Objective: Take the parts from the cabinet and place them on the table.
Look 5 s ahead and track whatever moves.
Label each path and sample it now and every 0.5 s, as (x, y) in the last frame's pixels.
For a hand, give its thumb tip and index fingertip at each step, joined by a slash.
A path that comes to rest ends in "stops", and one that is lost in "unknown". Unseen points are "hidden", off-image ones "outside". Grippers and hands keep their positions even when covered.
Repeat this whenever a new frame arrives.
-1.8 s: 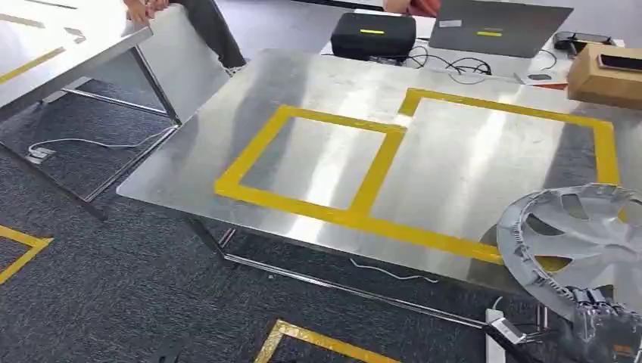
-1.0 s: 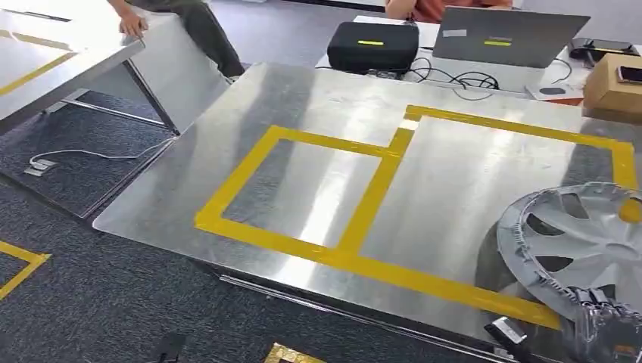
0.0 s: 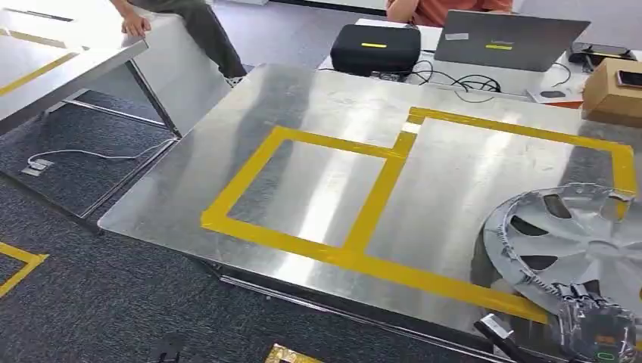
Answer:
gray plastic hubcap: (596, 256) (594, 254) (586, 243) (561, 224) (536, 226) (531, 236) (537, 241) (555, 252) (549, 250) stops
right robot hand: (552, 296)/(559, 284) (554, 294)/(561, 283) (548, 285)/(555, 273) (523, 264)/(531, 251) (503, 268)/(510, 254) (497, 278)/(501, 264) (501, 282)/(506, 268) (517, 293)/(524, 278) (512, 293)/(517, 278) (511, 292)/(517, 277) (502, 291)/(516, 267)

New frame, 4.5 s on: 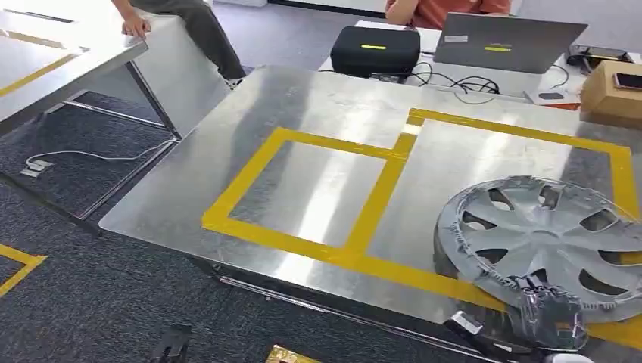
right robot hand: (511, 292)/(517, 277) (502, 291)/(516, 267) (493, 290)/(515, 258) (483, 289)/(514, 249) (491, 286)/(525, 246) (498, 283)/(536, 244) outside outside outside outside outside

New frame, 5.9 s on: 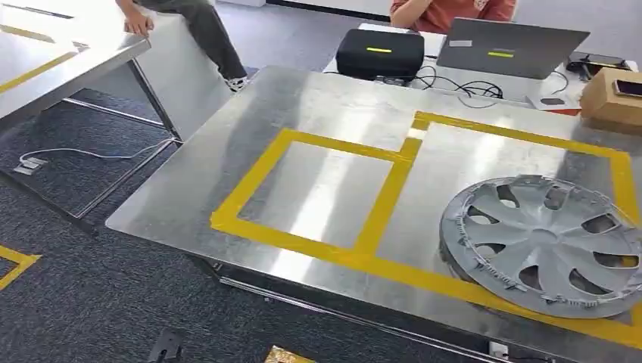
gray plastic hubcap: (547, 247) (521, 230) (533, 219) (518, 194) (507, 170) (498, 147) (503, 134) (494, 124) (499, 124) (509, 125) (519, 126)
human hand on the left: (154, 27)/(147, 37) (143, 34)/(137, 43) (160, 23)/(154, 32) (158, 18)/(152, 27) (159, 12)/(153, 21) (163, 6)/(157, 13) outside outside outside outside outside

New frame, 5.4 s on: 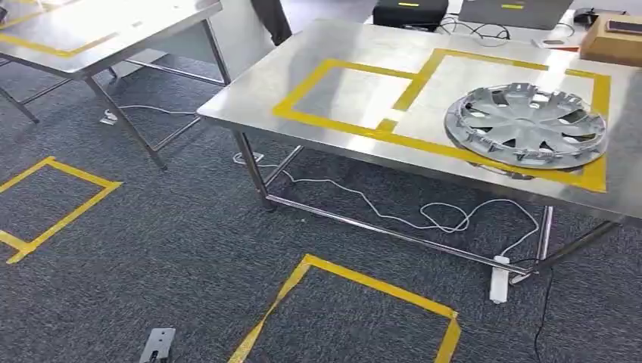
gray plastic hubcap: (527, 127) (596, 145) (640, 183) hidden hidden hidden hidden hidden hidden hidden hidden

